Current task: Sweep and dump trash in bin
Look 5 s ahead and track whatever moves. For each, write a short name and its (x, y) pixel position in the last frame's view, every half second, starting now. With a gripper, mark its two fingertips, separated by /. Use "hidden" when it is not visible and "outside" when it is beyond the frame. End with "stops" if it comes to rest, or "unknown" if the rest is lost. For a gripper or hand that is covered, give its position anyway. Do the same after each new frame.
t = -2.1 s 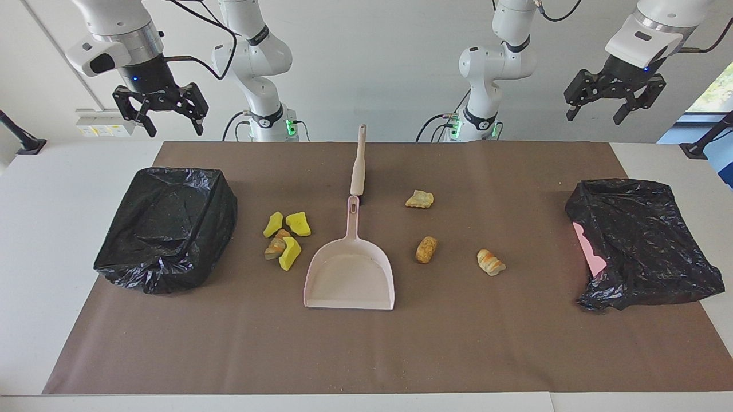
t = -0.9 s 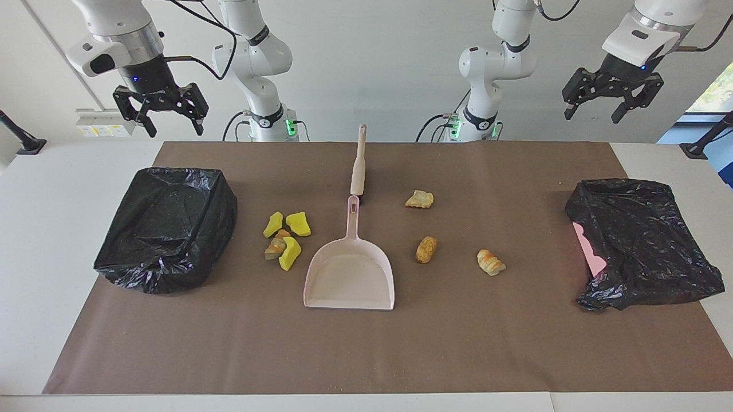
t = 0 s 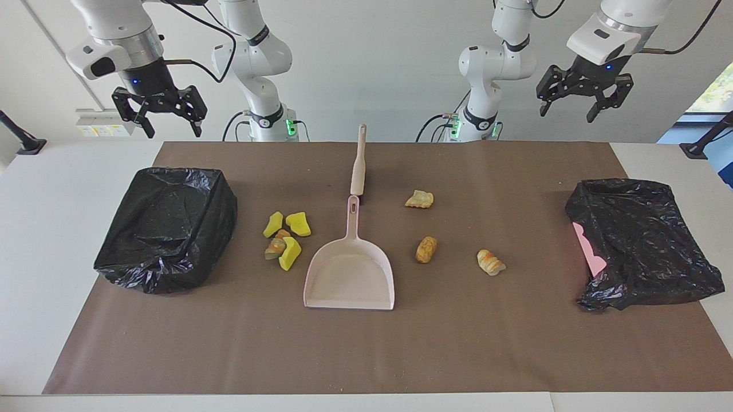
beige hand brush: (359, 167) (359, 167) (359, 167) (359, 167) (359, 167) (359, 167) (359, 167) (361, 167) (403, 186) (464, 219) (505, 244)
robot's left gripper: (545, 113)/(588, 119) (486, 110)/(525, 118) (422, 124)/(456, 131) (384, 128)/(415, 135) (355, 139)/(381, 145) (350, 145)/(375, 150) (353, 149)/(371, 152) (361, 150)/(368, 151) (393, 157)/(400, 156) (451, 189)/(459, 189) (496, 217)/(504, 217)
robot's right gripper: (154, 136)/(198, 135) (154, 136)/(198, 135) (154, 136)/(198, 135) (154, 136)/(198, 135) (154, 136)/(198, 135) (154, 136)/(198, 135) (154, 136)/(198, 135) (155, 135)/(199, 134) (180, 138)/(223, 135) (263, 177)/(301, 174) (318, 210)/(351, 208)

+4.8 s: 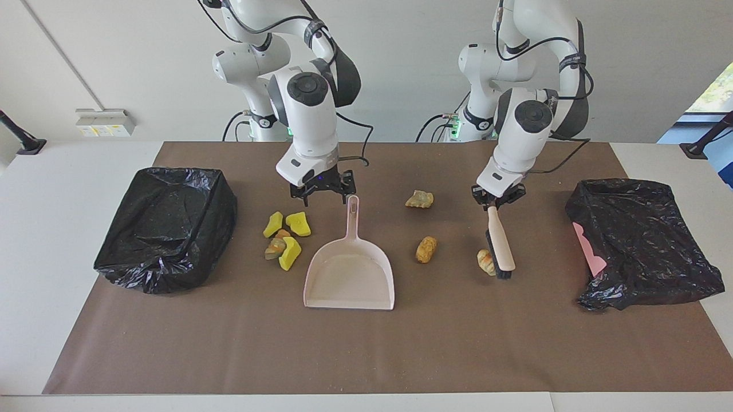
pink dustpan: (349, 269) (349, 269) (349, 269) (352, 268) (367, 271) (374, 239) (369, 220) (363, 213) stops
beige hand brush: (498, 238) (518, 257) (503, 255) (464, 239) (454, 222) (473, 221) (471, 232) (454, 232) (432, 221) (402, 201) (409, 185)
brown oval bread roll: (426, 250) (426, 250) (426, 250) (423, 250) (418, 251) (418, 251) (418, 251) (418, 251) (407, 250) (398, 241) (397, 238)
small striped croissant: (490, 262) (490, 262) (482, 261) (442, 248) (426, 237) (425, 237) (425, 237) (425, 237) (410, 230) (381, 213) (374, 208)
robot's left gripper: (486, 209)/(495, 209) (510, 231)/(519, 231) (499, 226)/(508, 227) (466, 211)/(474, 214) (462, 199)/(469, 203) (478, 192)/(486, 194) (468, 205)/(477, 206) (449, 203)/(457, 205) (440, 199)/(447, 202) (405, 172)/(412, 175) (406, 156)/(414, 157)
robot's right gripper: (309, 204)/(343, 202) (328, 210)/(359, 207) (334, 212)/(364, 209) (344, 214)/(355, 214) (341, 219)/(351, 216) (316, 213)/(322, 205) (311, 213)/(313, 204) (309, 205)/(310, 197) stops

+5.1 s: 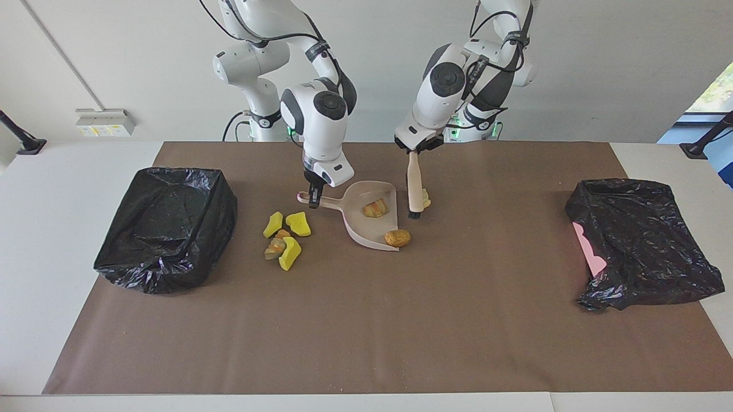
pink dustpan: (366, 213) (369, 213) (369, 213) (369, 213) (369, 213) (369, 213) (369, 213) (369, 213) (365, 212) (333, 210) (273, 205)
beige hand brush: (413, 182) (434, 169) (403, 177) (390, 182) (413, 189) (433, 214) (400, 200) (392, 196) (420, 190) (416, 175) (393, 159)
pale flat pastry piece: (419, 197) (419, 197) (401, 204) (381, 210) (384, 207) (394, 200) (389, 195) (380, 195) (380, 194) (353, 191) (301, 186)
brown oval bread roll: (397, 238) (400, 238) (400, 238) (400, 238) (400, 238) (397, 237) (372, 229) (365, 225) (363, 226) (334, 228) (280, 230)
small striped croissant: (374, 208) (377, 209) (377, 209) (364, 213) (364, 213) (364, 213) (364, 212) (364, 211) (361, 210) (331, 207) (273, 202)
robot's left gripper: (409, 152)/(417, 153) (415, 152)/(421, 148) (386, 160)/(392, 158) (372, 160)/(379, 159) (403, 161)/(411, 161) (433, 187)/(440, 189) (402, 172)/(409, 175) (390, 169)/(398, 171) (413, 163)/(421, 162) (403, 151)/(411, 150) (381, 138)/(388, 137)
robot's right gripper: (314, 207)/(315, 199) (315, 210)/(316, 201) (315, 210)/(316, 201) (315, 210)/(316, 201) (315, 210)/(316, 201) (315, 210)/(316, 201) (315, 210)/(316, 201) (315, 210)/(316, 201) (315, 210)/(316, 201) (291, 199)/(294, 190) (213, 186)/(219, 177)

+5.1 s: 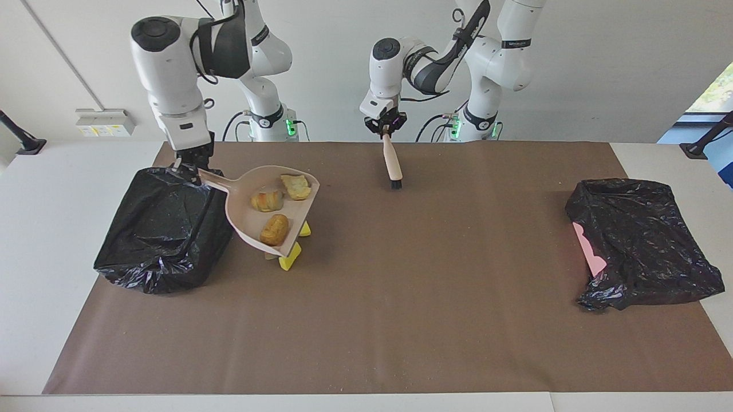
pink dustpan: (267, 205) (188, 201) (139, 201) (134, 204) (129, 201) (118, 200) (106, 201) (104, 175) (176, 187) (264, 210) (323, 234)
pale flat pastry piece: (295, 185) (223, 183) (174, 183) (162, 184) (158, 180) (169, 188) (182, 201) (182, 201) hidden (182, 201) (182, 201)
brown oval bread roll: (275, 230) (190, 225) (145, 224) (154, 225) (163, 219) (169, 218) (173, 222) (173, 222) hidden (173, 222) (173, 222)
small striped croissant: (267, 201) (192, 197) (143, 197) (135, 202) (146, 199) (158, 204) (163, 213) (163, 213) hidden (163, 213) (163, 213)
robot's left gripper: (381, 138)/(388, 137) (376, 141)/(383, 141) (378, 140)/(385, 139) (379, 140)/(388, 139) (373, 143)/(398, 141) (401, 174)/(432, 174) (470, 170)/(508, 172) (534, 130)/(577, 134) (558, 126)/(601, 129) (563, 125)/(606, 127) (565, 124)/(608, 126)
robot's right gripper: (200, 184)/(207, 175) (102, 168)/(113, 160) (60, 180)/(70, 172) (50, 194)/(55, 184) (50, 202)/(49, 191) (46, 206)/(41, 195) (23, 195)/(22, 183) (13, 144)/(17, 133) (98, 143)/(108, 136) (222, 156)/(234, 151) (316, 187)/(327, 185)

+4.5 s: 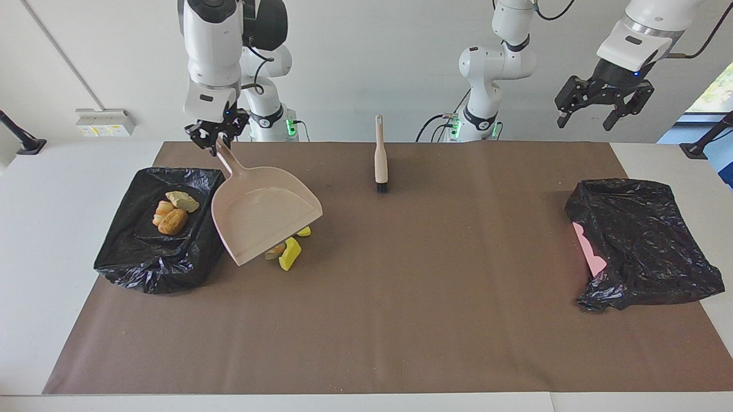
pink dustpan: (261, 208) (320, 233) (379, 258) (391, 269) stops
robot's left gripper: (563, 125)/(606, 127) (565, 124)/(608, 126) (569, 123)/(612, 126) (567, 123)/(610, 126) (564, 123)/(607, 126) (561, 123)/(604, 126) (555, 130)/(600, 134) (482, 172)/(522, 180) (408, 202)/(443, 209) (380, 218)/(412, 223) (377, 224)/(407, 226)
robot's right gripper: (217, 155)/(229, 150) (312, 186)/(323, 184) (371, 203)/(382, 202) (384, 214)/(395, 214) (380, 217)/(393, 216) (368, 204)/(400, 203) (362, 147)/(394, 145) (357, 128)/(385, 126) (363, 132)/(389, 133) (367, 136)/(391, 136) (381, 137)/(390, 137)

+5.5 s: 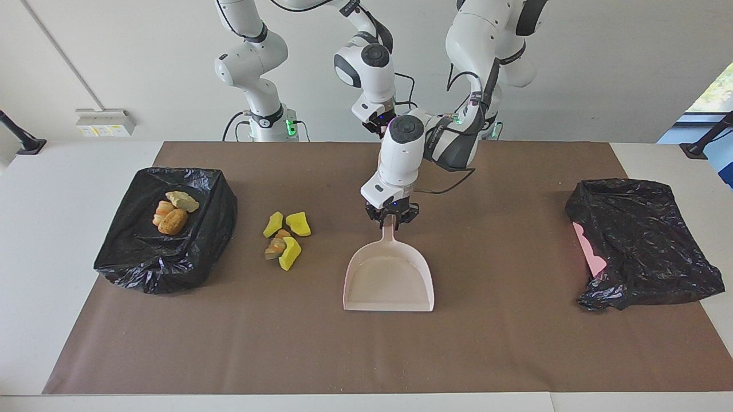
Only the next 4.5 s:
pink dustpan: (388, 271) (392, 274) (394, 259) (387, 243) (382, 235) (377, 230) (378, 224) (378, 223) (387, 224) (429, 214)
beige hand brush: (381, 159) (372, 159) (345, 165) (287, 189) (256, 219) (275, 230) (327, 222) (356, 215) (336, 200) (331, 173)
small striped croissant: (277, 245) (277, 245) (277, 245) (277, 245) (278, 245) (292, 241) (344, 229) (376, 224) (384, 227) (422, 219)
yellow sponge piece: (273, 224) (273, 224) (273, 224) (273, 224) (273, 224) (285, 222) (333, 213) (364, 202) (369, 203) (405, 192)
yellow sponge piece: (298, 223) (298, 223) (298, 223) (298, 223) (298, 223) (307, 221) (348, 211) (382, 207) (390, 209) (430, 198)
yellow sponge piece: (290, 253) (290, 253) (290, 253) (290, 253) (290, 253) (302, 251) (352, 245) (386, 238) (396, 239) (437, 231)
robot's left gripper: (380, 226)/(396, 228) (387, 228)/(398, 229) (413, 213)/(423, 217) (424, 210)/(430, 218) (418, 207)/(423, 214) (416, 206)/(420, 214) (417, 199)/(421, 207) (418, 199)/(422, 207) (426, 202)/(430, 210) (463, 197)/(467, 206)
robot's right gripper: (382, 137)/(389, 137) (369, 138)/(376, 138) (345, 140)/(352, 140) (285, 160)/(294, 160) (249, 190)/(258, 190) (264, 203)/(272, 203) (321, 192)/(329, 191) (353, 183)/(361, 181) (332, 173)/(340, 171) (328, 138)/(336, 138)

